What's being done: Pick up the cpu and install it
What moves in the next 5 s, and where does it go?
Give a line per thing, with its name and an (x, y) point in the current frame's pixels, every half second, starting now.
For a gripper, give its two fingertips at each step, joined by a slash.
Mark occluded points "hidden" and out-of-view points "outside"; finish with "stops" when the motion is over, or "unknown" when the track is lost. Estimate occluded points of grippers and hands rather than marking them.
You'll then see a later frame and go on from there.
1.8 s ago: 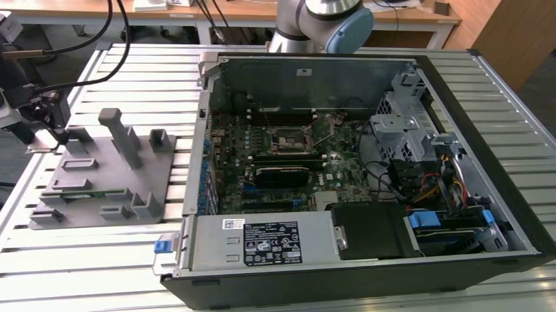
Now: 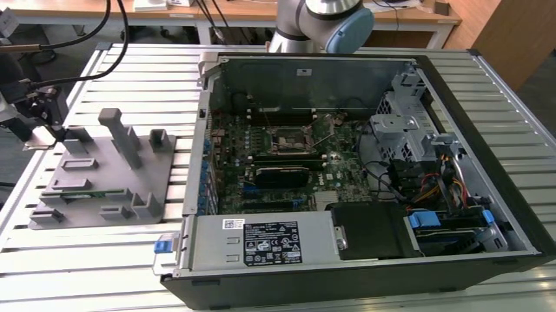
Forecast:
square silver CPU chip: (41, 139) (40, 138) (39, 137) (38, 136) (38, 135) (37, 134) (36, 134) (35, 133) stops

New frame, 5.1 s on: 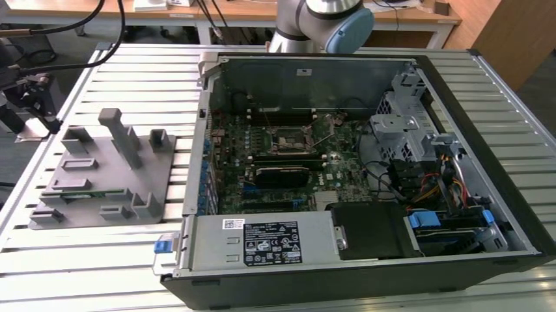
square silver CPU chip: (32, 130) (31, 129) (31, 128) (30, 127) (29, 126) (28, 126) (27, 125) (26, 123) (26, 123) stops
gripper: (54, 136)/(24, 137) (54, 135)/(23, 136) (53, 135)/(23, 135) (52, 134)/(22, 134) (52, 133)/(21, 133) (51, 132)/(20, 132) (50, 131)/(19, 132) (49, 130)/(18, 131) (48, 129)/(17, 129) stops

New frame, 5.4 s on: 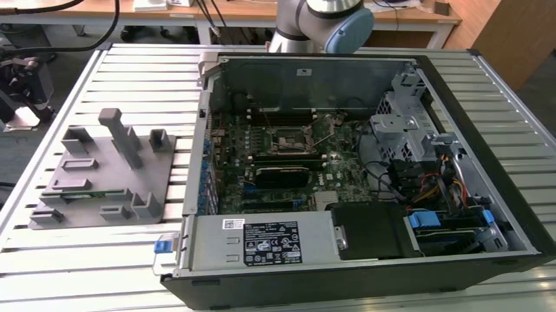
square silver CPU chip: (23, 120) (21, 118) (20, 116) (19, 115) (18, 114) (17, 113) (16, 111) (14, 108) (12, 106) (10, 103) (7, 100)
gripper: (46, 126)/(14, 126) (45, 124)/(13, 125) (44, 123)/(12, 124) (43, 122)/(11, 123) (42, 121)/(10, 121) (41, 120)/(9, 120) (39, 117)/(7, 118) (38, 115)/(5, 116) (36, 114)/(3, 114) (34, 111)/(1, 111) (32, 108)/outside

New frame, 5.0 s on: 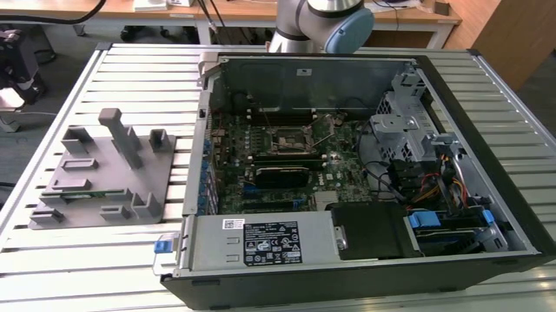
square silver CPU chip: (7, 100) (5, 97) (3, 93) (1, 90) (0, 87) (0, 84) (0, 82) (1, 81) (2, 81) (3, 81) (7, 81)
gripper: (32, 108)/outside (30, 105)/outside (27, 102)/outside (25, 99)/outside (23, 96)/outside (21, 93)/outside (18, 89)/outside (18, 88)/outside (22, 88)/outside (27, 88)/outside (32, 88)/outside

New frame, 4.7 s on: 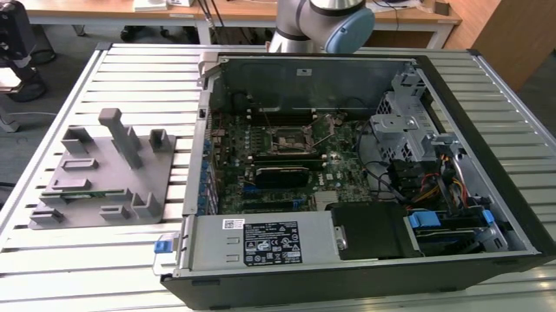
square silver CPU chip: (4, 81) (9, 81) (14, 81) (20, 81) (25, 81) (32, 81) (38, 81) (45, 81) (52, 81) (59, 81) (66, 81)
gripper: (29, 88)/outside (35, 88)/outside (40, 88)/(4, 88) (46, 88)/(10, 88) (51, 88)/(16, 88) (57, 88)/(21, 88) (63, 88)/(28, 87) (70, 88)/(35, 87) (77, 87)/(42, 87) (83, 87)/(48, 87) (90, 87)/(55, 87)

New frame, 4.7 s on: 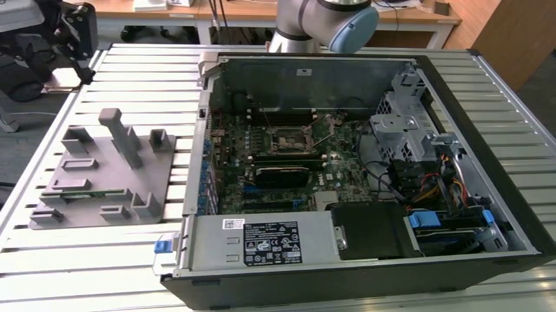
square silver CPU chip: (62, 81) (69, 81) (75, 81) (82, 81) (89, 81) (96, 81) (103, 81) (110, 81) (117, 81) (124, 81) (130, 81)
gripper: (86, 87)/(51, 87) (93, 87)/(58, 87) (99, 87)/(65, 87) (106, 87)/(72, 87) (112, 87)/(78, 87) (118, 87)/(84, 87) (124, 87)/(90, 87) (131, 87)/(97, 86) (137, 87)/(103, 86) (143, 87)/(110, 86) (150, 87)/(116, 86)

